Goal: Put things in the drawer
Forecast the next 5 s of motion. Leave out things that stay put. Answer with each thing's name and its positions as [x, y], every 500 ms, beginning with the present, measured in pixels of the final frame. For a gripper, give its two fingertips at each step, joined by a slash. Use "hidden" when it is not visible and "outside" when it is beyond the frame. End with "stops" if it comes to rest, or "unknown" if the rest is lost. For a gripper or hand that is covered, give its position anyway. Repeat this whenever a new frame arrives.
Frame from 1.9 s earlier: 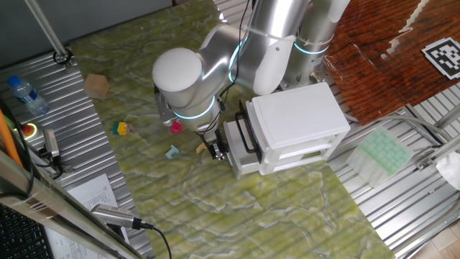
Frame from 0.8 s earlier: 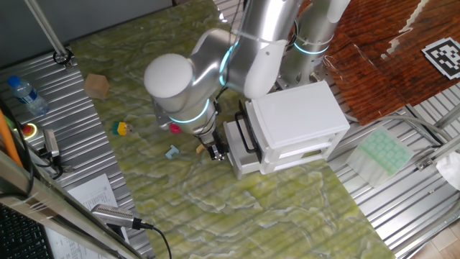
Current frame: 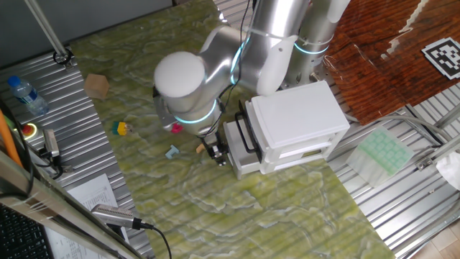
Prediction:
gripper: [220, 159]/[214, 145] [210, 153]/[204, 141] [206, 143]/[205, 141] [213, 141]/[213, 141] [216, 139]/[216, 139] [218, 138]/[218, 138] [223, 140]/[223, 140] [225, 138]/[225, 138] stops

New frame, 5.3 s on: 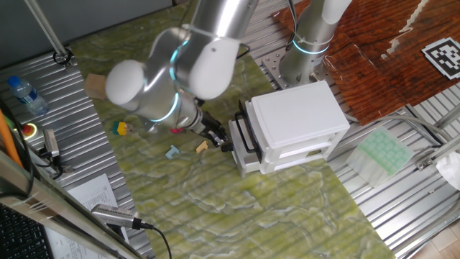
white plastic drawer with black knob: [268, 139] [268, 139] [269, 139] [275, 137] [279, 137] [279, 137] [279, 137] [280, 136] [282, 136] stops
gripper: [227, 137]/[227, 137] [227, 137]/[227, 137] [227, 137]/[227, 137] [236, 133]/[236, 133] [238, 134]/[238, 134] [235, 134]/[235, 134] [235, 134]/[235, 134] [236, 134]/[236, 134] [243, 136]/[243, 136] [244, 136]/[244, 136] [246, 135]/[246, 135]

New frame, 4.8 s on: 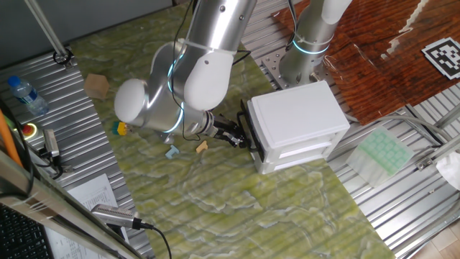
gripper: [246, 135]/[246, 135] [246, 135]/[246, 135] [235, 133]/[235, 133] [232, 138]/[232, 138] [236, 143]/[236, 143] [238, 144]/[238, 144] [240, 146]/[240, 146] [241, 146]/[241, 146] [239, 146]/[239, 146] [230, 139]/[230, 139] [222, 128]/[222, 128]

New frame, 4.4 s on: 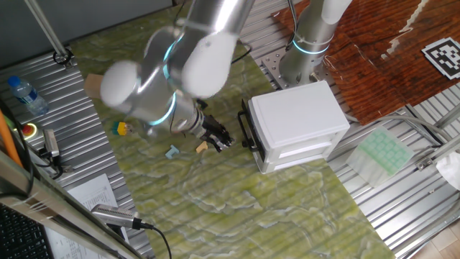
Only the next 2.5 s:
gripper: [231, 141]/[231, 141] [224, 131]/[224, 131] [217, 114]/[217, 114] [215, 107]/[215, 107] stops

